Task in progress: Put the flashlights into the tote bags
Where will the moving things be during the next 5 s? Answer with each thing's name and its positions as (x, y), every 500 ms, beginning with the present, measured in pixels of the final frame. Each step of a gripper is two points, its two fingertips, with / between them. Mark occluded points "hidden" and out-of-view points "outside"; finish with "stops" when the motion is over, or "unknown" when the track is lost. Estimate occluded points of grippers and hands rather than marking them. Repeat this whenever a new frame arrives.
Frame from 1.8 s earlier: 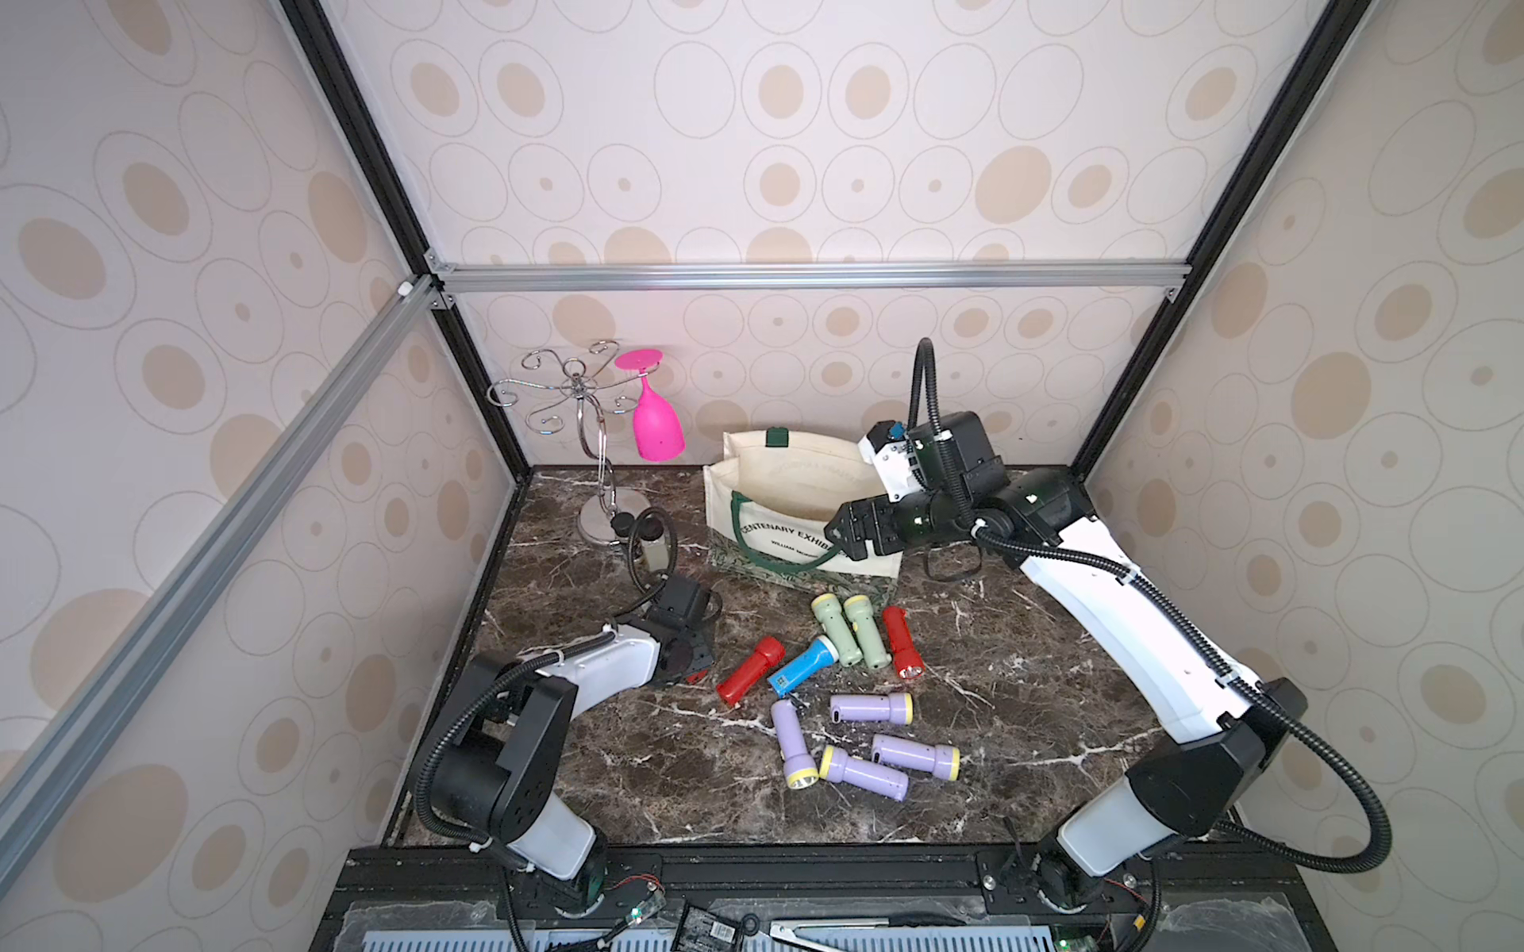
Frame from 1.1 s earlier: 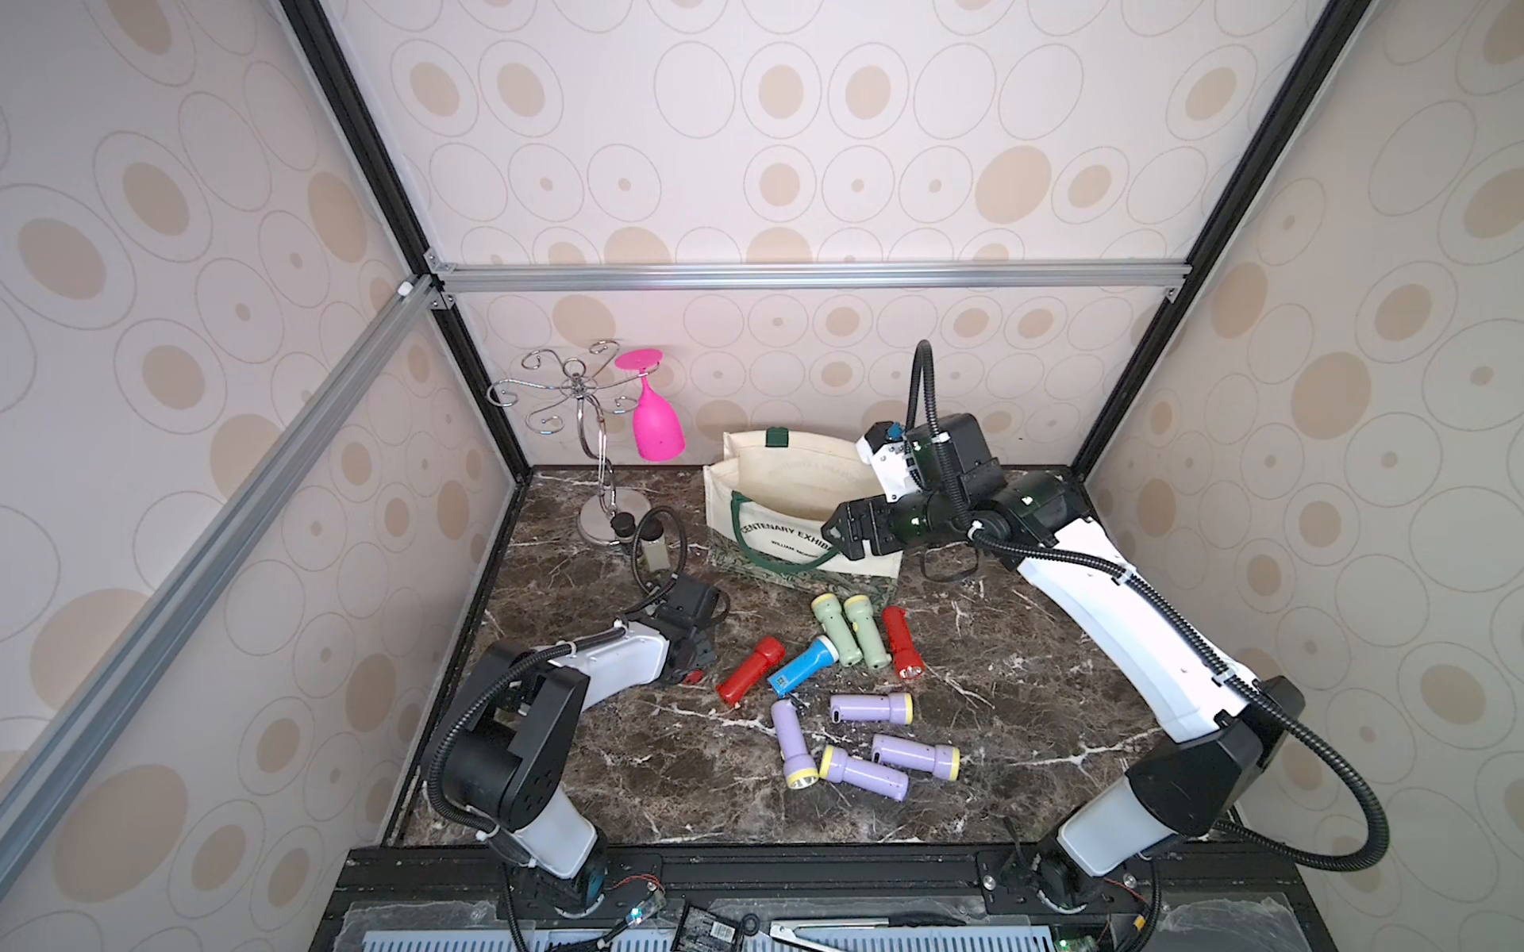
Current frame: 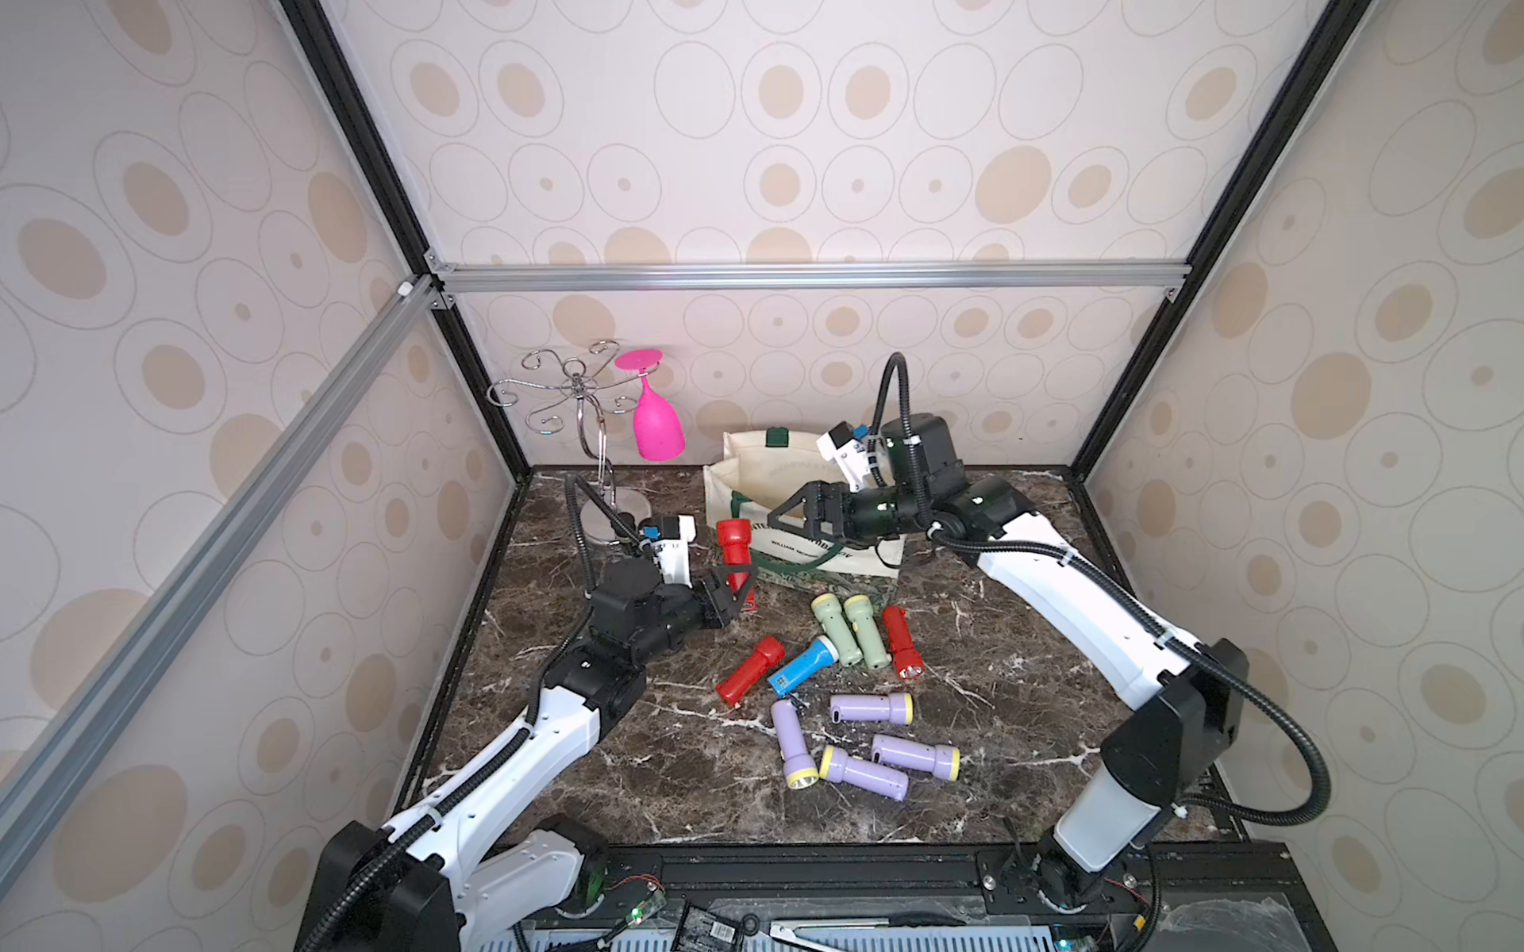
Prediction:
red flashlight: (736, 559) (753, 559) (756, 558) (786, 523) (846, 458) (851, 475) (833, 497) hidden hidden hidden hidden
left gripper: (734, 602)/(741, 581) (755, 600)/(757, 578) (758, 602)/(759, 575) (764, 607)/(760, 572) (762, 617)/(755, 576) (759, 624)/(755, 584) (757, 637)/(752, 597) (750, 657)/(746, 617) (740, 667)/(741, 629) (739, 679)/(744, 641) (755, 688)/(757, 648)
right gripper: (779, 531)/(769, 507) (745, 531)/(738, 509) (747, 531)/(742, 513) (773, 499)/(768, 481) (829, 437)/(824, 420) (835, 460)/(827, 445) (819, 501)/(810, 484) (821, 515)/(809, 497) (826, 516)/(807, 494) (817, 502)/(798, 478) (820, 472)/(804, 446)

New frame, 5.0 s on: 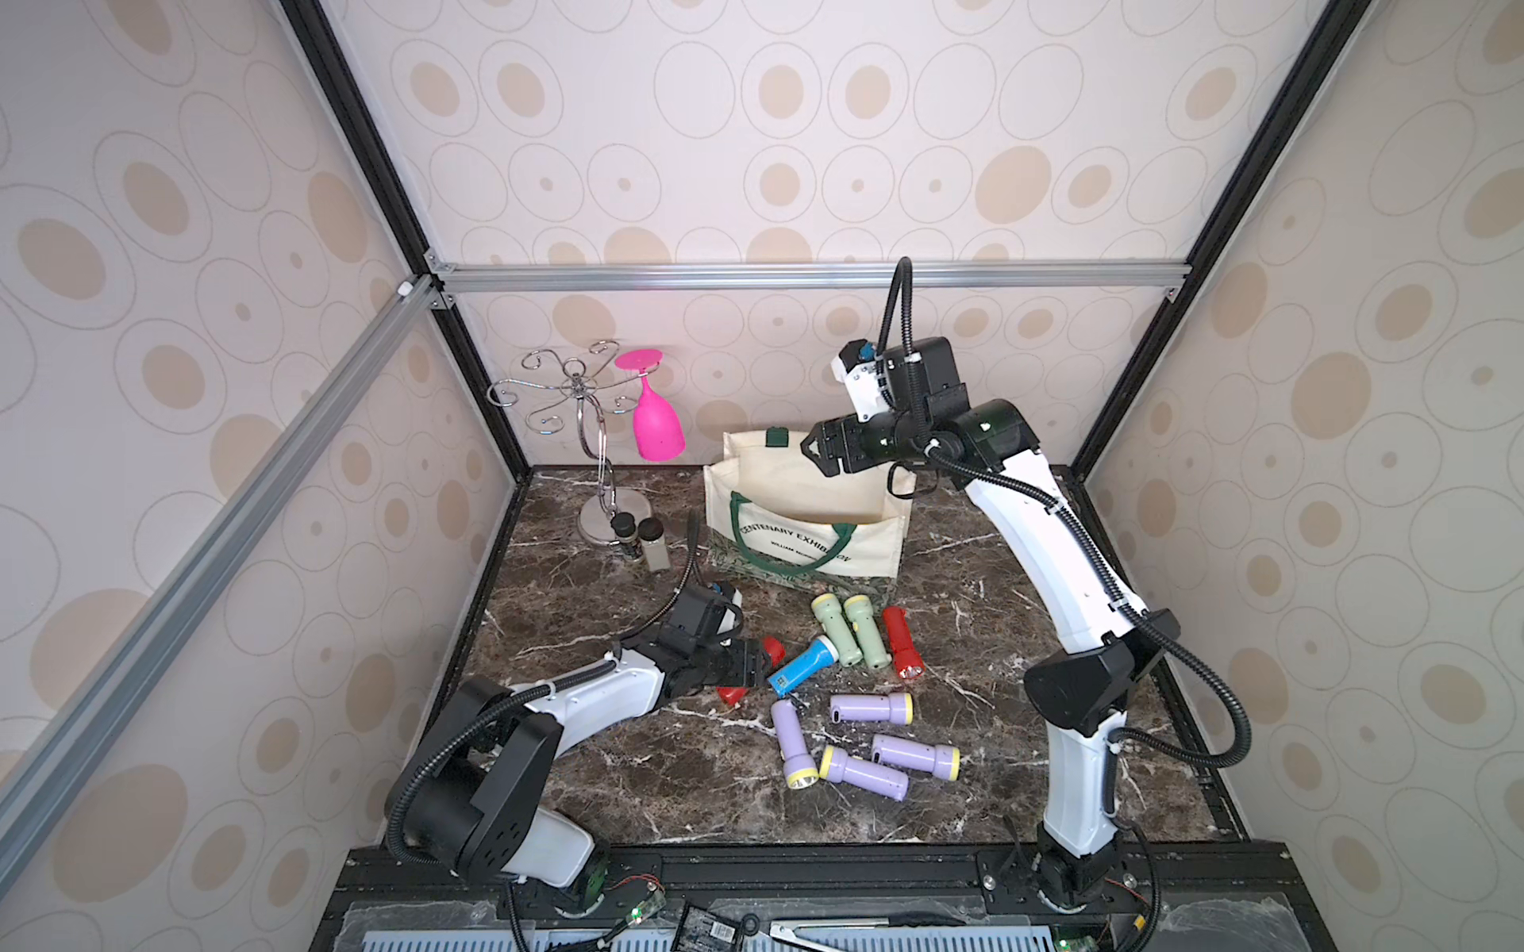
red flashlight: (753, 669) (753, 669) (749, 669) (746, 671) (751, 638) (783, 570) (809, 520) (806, 519) (805, 521) (816, 508) (827, 472)
left gripper: (755, 688)/(757, 647) (760, 697)/(753, 659) (760, 705)/(738, 672) (754, 703)/(734, 679) (753, 672)/(751, 653) (783, 608)/(785, 588) (810, 562)/(809, 541) (810, 564)/(808, 540) (813, 574)/(805, 536) (816, 585)/(807, 543) (803, 613)/(796, 572)
right gripper: (819, 469)/(803, 443) (833, 524)/(819, 500) (822, 524)/(808, 500) (821, 525)/(807, 502) (827, 528)/(814, 502) (814, 517)/(804, 490) (796, 505)/(787, 482) (789, 501)/(782, 483) (788, 502)/(781, 485) (803, 485)/(798, 468) (815, 452)/(808, 436)

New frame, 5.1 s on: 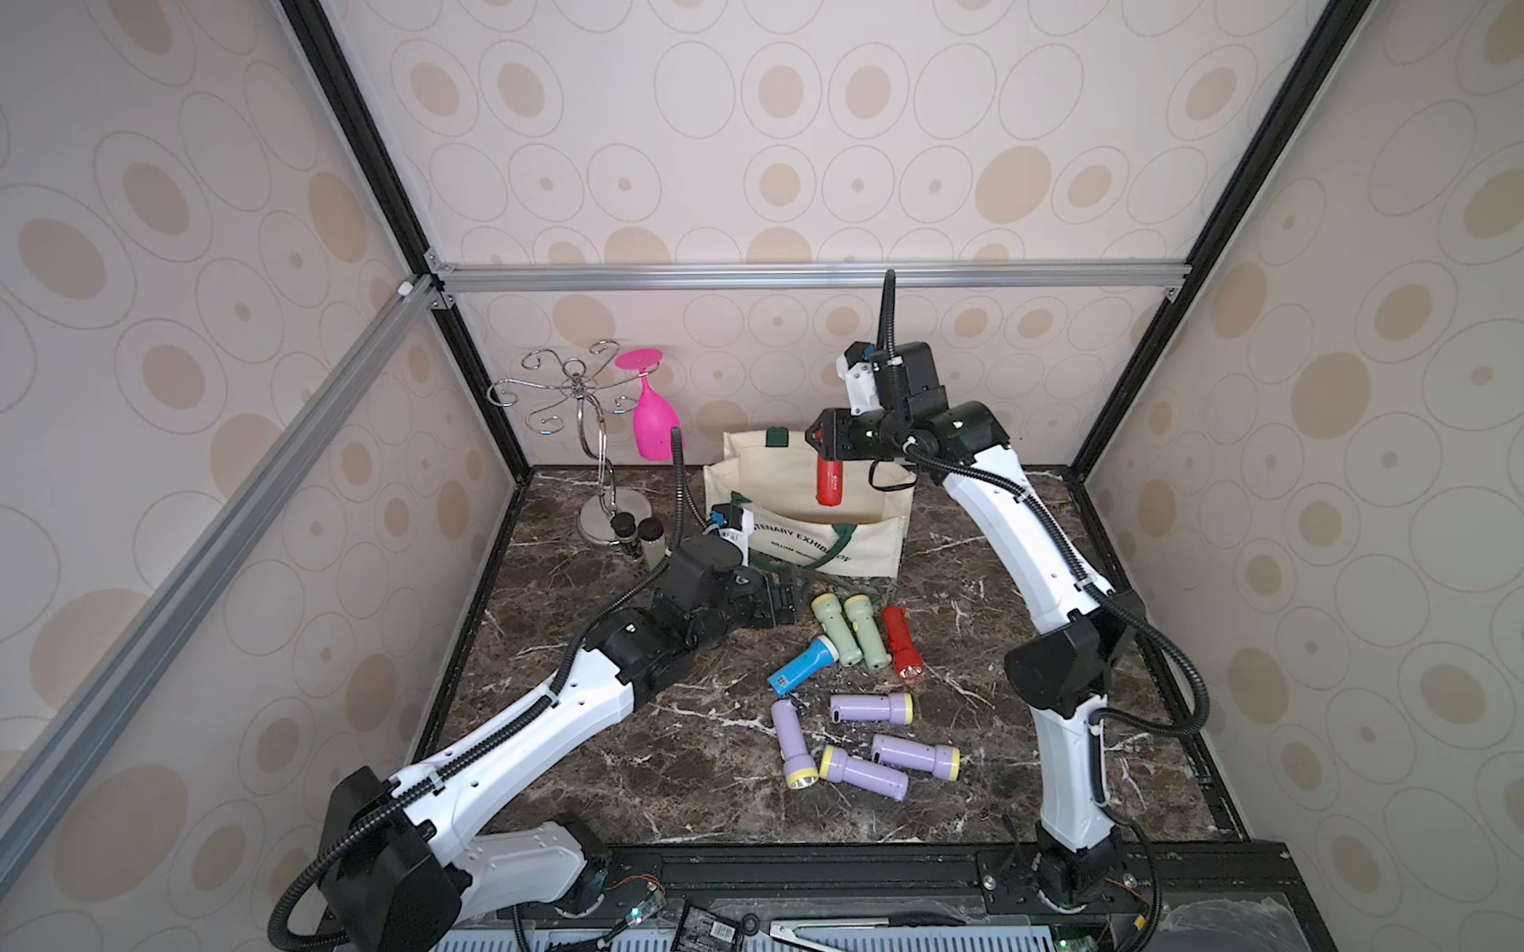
red flashlight: (829, 464) (837, 485) (843, 495) hidden hidden hidden hidden hidden hidden hidden hidden
left gripper: (800, 619)/(793, 578) (792, 643)/(786, 602) (783, 657)/(778, 617) (779, 665)/(777, 625) (777, 679)/(774, 638) (771, 708)/(768, 667) (799, 755)/(797, 716) (827, 780)/(808, 746) (830, 780)/(801, 758) (821, 773)/(797, 764) (820, 762)/(799, 752)
right gripper: (817, 445)/(810, 428) (824, 472)/(815, 456) (829, 492)/(816, 475) (829, 516)/(810, 493) (823, 494)/(805, 468) (820, 508)/(803, 480) (848, 578)/(833, 551) (872, 635)/(855, 607) (875, 650)/(856, 621) stops

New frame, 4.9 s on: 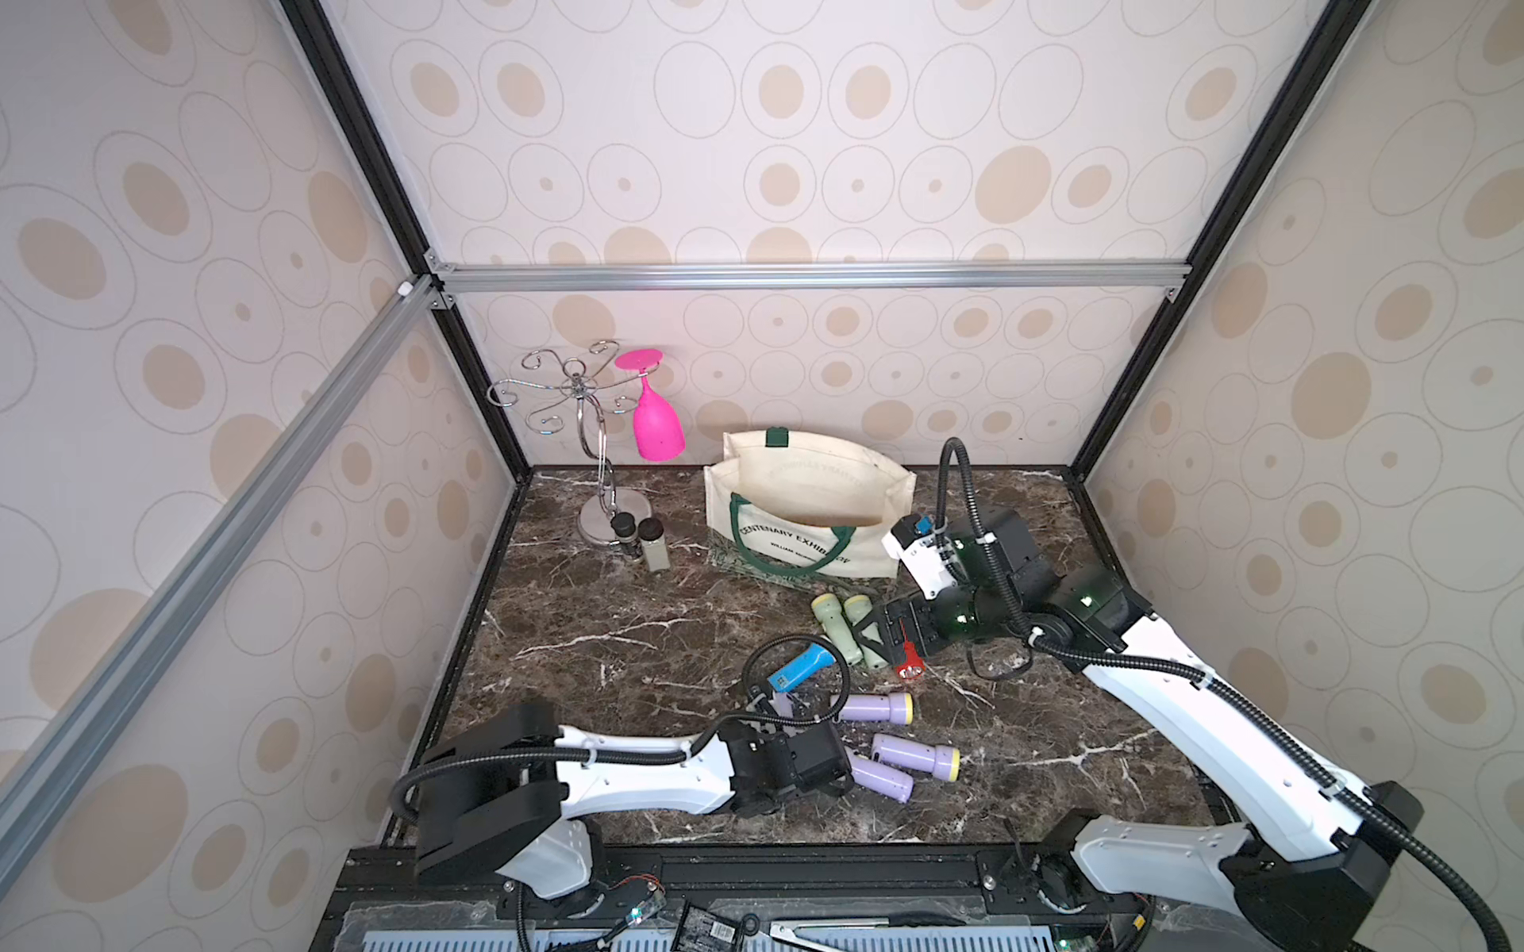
purple flashlight: (791, 735) (811, 693) (832, 651) (838, 643) (848, 631) (862, 554) (847, 496) (836, 481) (837, 494) (839, 508) (841, 518)
left gripper: (817, 769)/(795, 759) (831, 735)/(812, 724) (845, 702)/(828, 688) (850, 695)/(831, 681) (867, 703)/(837, 677) (849, 727)/(823, 691) (826, 727)/(812, 688) (833, 689)/(823, 649) (829, 674)/(821, 631) (818, 670)/(811, 626) (795, 683)/(788, 638)
right gripper: (876, 654)/(857, 626) (857, 644)/(842, 617) (837, 633)/(827, 609) (832, 627)/(826, 609) (839, 620)/(834, 602) (854, 548)/(847, 529) (838, 492)/(831, 476) (829, 474)/(819, 458) (829, 490)/(818, 474) (828, 506)/(812, 486) (820, 510)/(800, 482)

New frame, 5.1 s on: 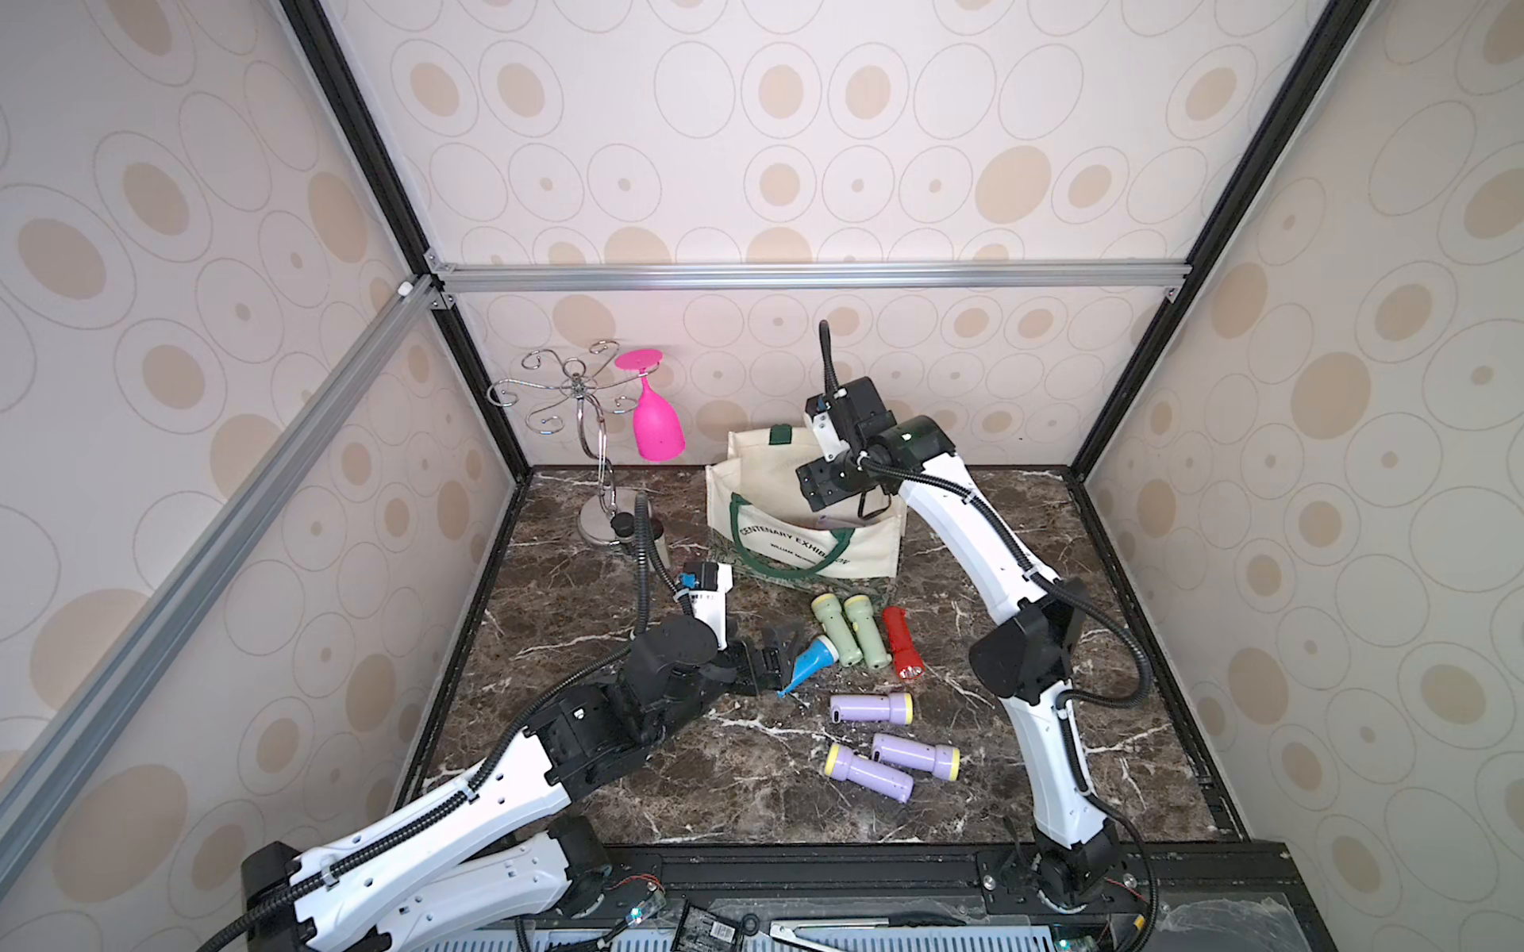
blue flashlight: (803, 664) (803, 664) (803, 664) (803, 664) (803, 664) (800, 663) (788, 669) (783, 643) (800, 585) (812, 570) (822, 559)
left gripper: (791, 685)/(783, 640) (781, 676)/(779, 633) (795, 688)/(795, 647) (799, 686)/(788, 656) (806, 691)/(784, 669) (799, 688)/(783, 671) (783, 700)/(769, 681) (774, 681)/(776, 659) (788, 633)/(793, 612) (806, 617)/(807, 596) (818, 615)/(815, 586)
right gripper: (817, 507)/(798, 478) (833, 495)/(817, 466) (874, 578)/(860, 550) (868, 611)/(856, 582) (864, 629)/(853, 598) (866, 631)/(855, 601) (874, 635)/(864, 605) (862, 612)/(853, 581) (826, 566)/(817, 540) (807, 548)/(801, 527) (812, 537)/(808, 520)

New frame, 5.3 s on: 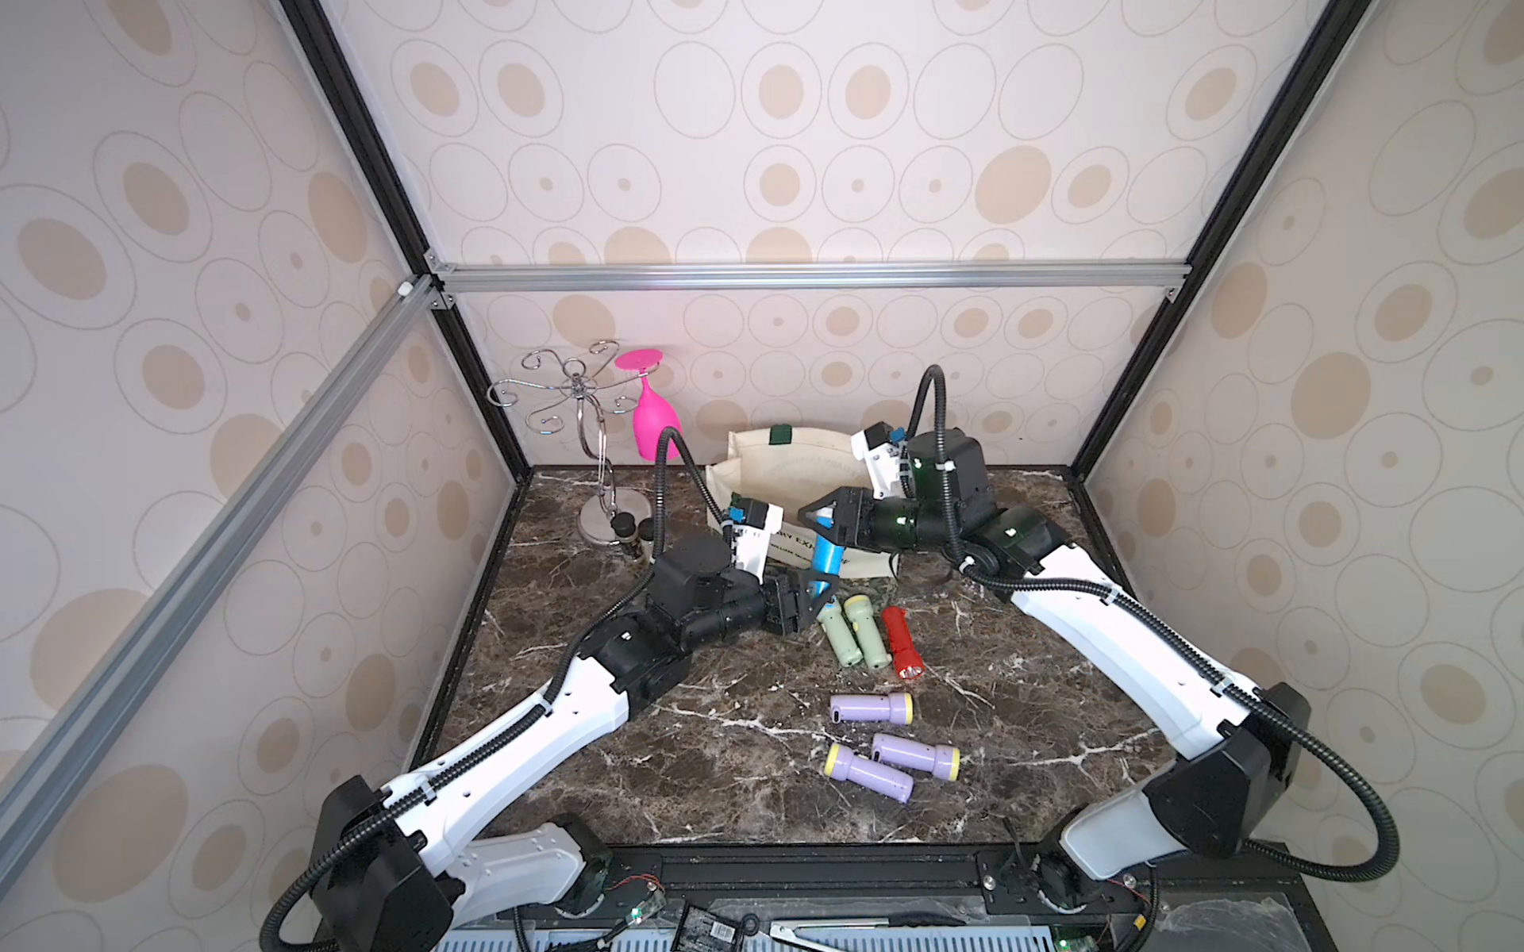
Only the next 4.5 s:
blue flashlight: (826, 552) (826, 515) (828, 489) (836, 505) (838, 508) (845, 520) stops
left gripper: (824, 621)/(817, 581) (816, 632)/(809, 590) (808, 643)/(801, 599) (798, 656)/(792, 611) (791, 672)/(786, 629) (792, 677)/(787, 634) (798, 680)/(791, 638) (813, 685)/(801, 647) (835, 682)/(817, 650) (850, 669)/(826, 646)
right gripper: (817, 528)/(812, 512) (815, 494)/(809, 477) (816, 472)/(808, 456) (824, 496)/(811, 478) (823, 500)/(805, 477) (818, 484)/(800, 458) (830, 506)/(815, 480) (870, 551)/(858, 524) (910, 588)/(901, 559) (917, 597)/(907, 569)

